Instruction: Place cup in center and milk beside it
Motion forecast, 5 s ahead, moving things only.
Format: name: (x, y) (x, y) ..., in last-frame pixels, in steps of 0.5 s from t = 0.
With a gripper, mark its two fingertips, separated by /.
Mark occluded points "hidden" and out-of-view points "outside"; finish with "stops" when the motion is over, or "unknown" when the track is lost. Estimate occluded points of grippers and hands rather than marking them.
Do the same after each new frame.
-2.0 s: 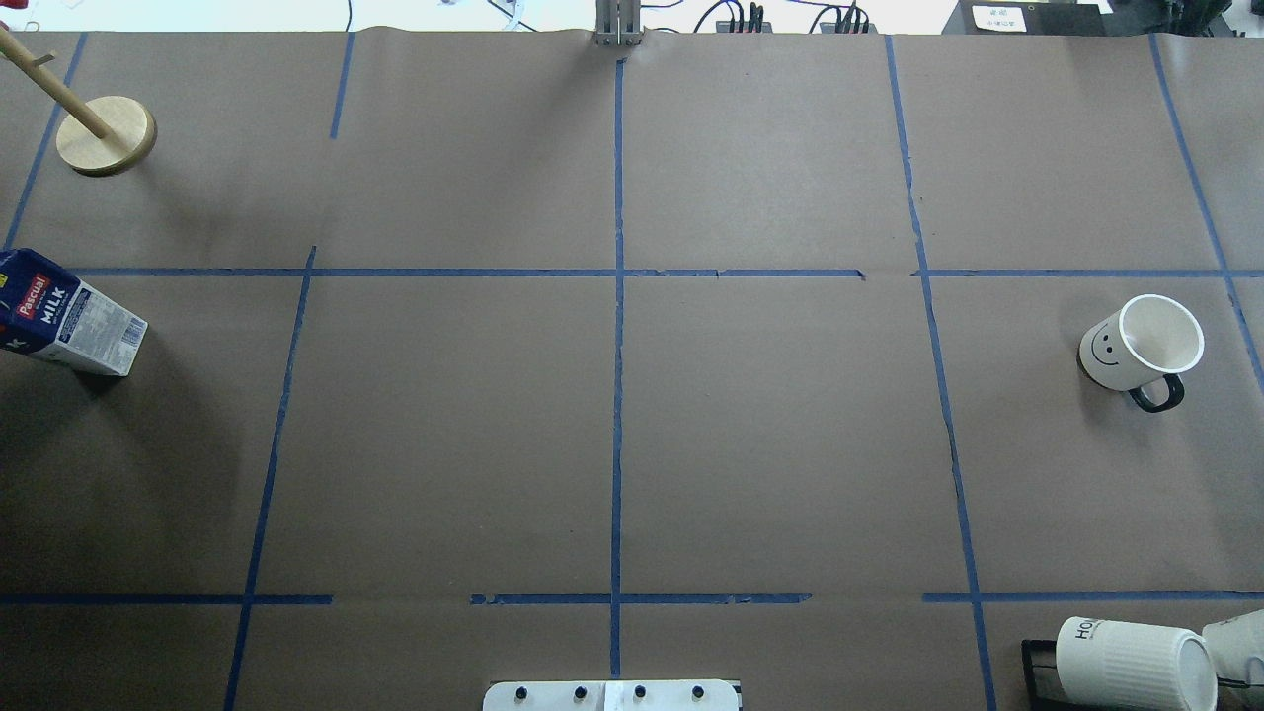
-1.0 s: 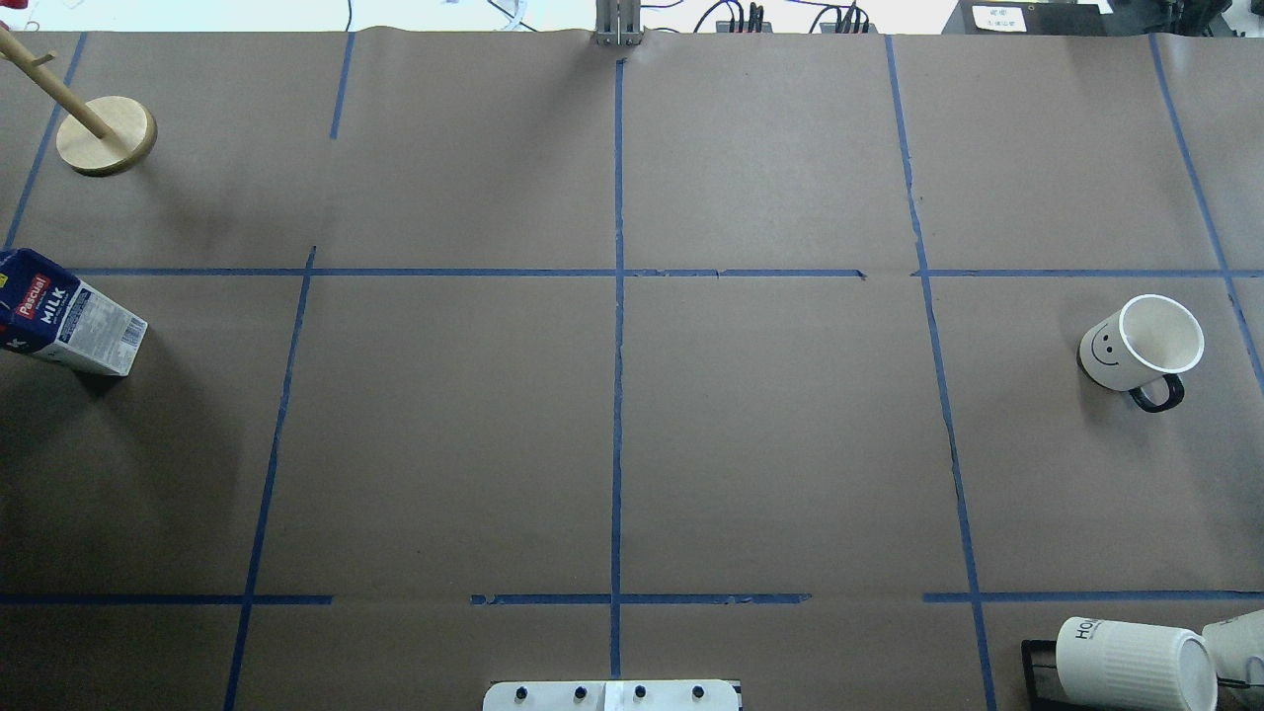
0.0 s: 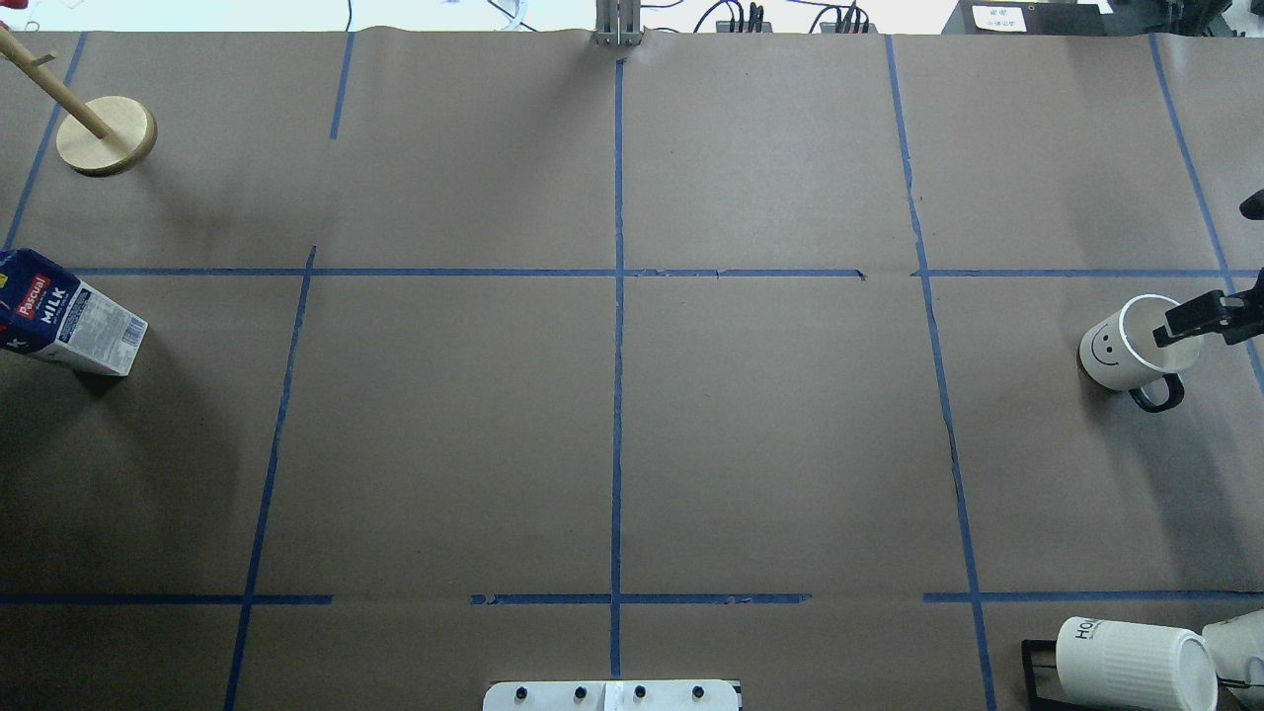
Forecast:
white mug with black handle: (1142, 348) (1094, 330) (953, 304) (670, 306) (630, 315) stops
blue and white milk carton: (65, 316) (65, 316) (65, 316) (65, 316) (65, 316) (65, 316) (65, 316) (65, 316) (65, 316) (65, 316) (157, 260)
robot's left gripper: outside outside outside outside outside outside outside outside/(8, 246) outside/(36, 266) (4, 288)/(61, 295) (74, 243)/(110, 245)
robot's right gripper: (1160, 338)/(1225, 336) (1161, 344)/(1190, 342) (976, 300)/(981, 300) (693, 311)/(699, 312) (665, 318)/(670, 319) (642, 316)/(671, 321) (737, 244)/(811, 262) (810, 233)/(883, 248) (811, 239)/(884, 254) (807, 247)/(880, 261) (827, 249)/(900, 264)

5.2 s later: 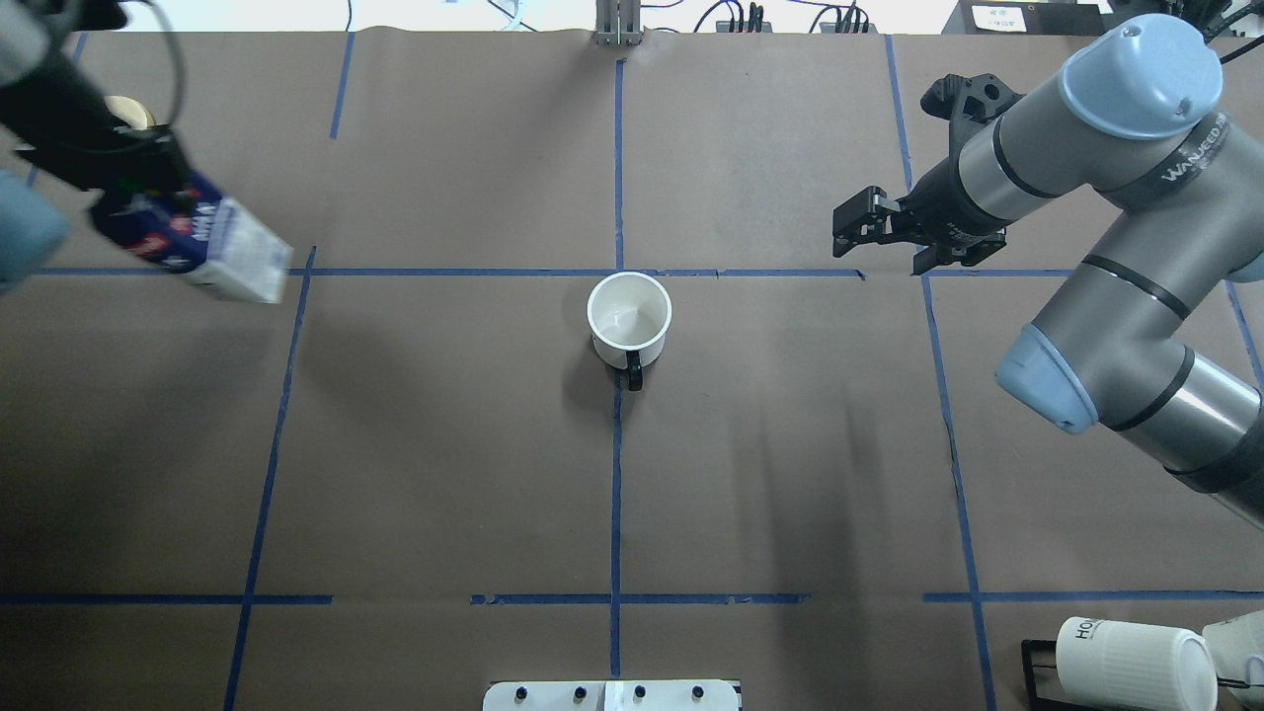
blue and white milk carton: (196, 237) (388, 260) (496, 274) (527, 280) (534, 285) stops
robot's left gripper: (157, 216)/(194, 216) (411, 238)/(449, 237) (499, 251)/(533, 249) (511, 271)/(546, 270) (491, 267)/(566, 265) (423, 185)/(506, 177) (182, 134)/(267, 135) outside outside outside outside
robot's right gripper: (836, 250)/(909, 266) (843, 253)/(916, 268) (839, 255)/(912, 270) (837, 257)/(910, 273) (834, 258)/(907, 273) (842, 252)/(915, 267) (960, 206)/(1033, 218) (1155, 204)/(1229, 208) outside outside outside

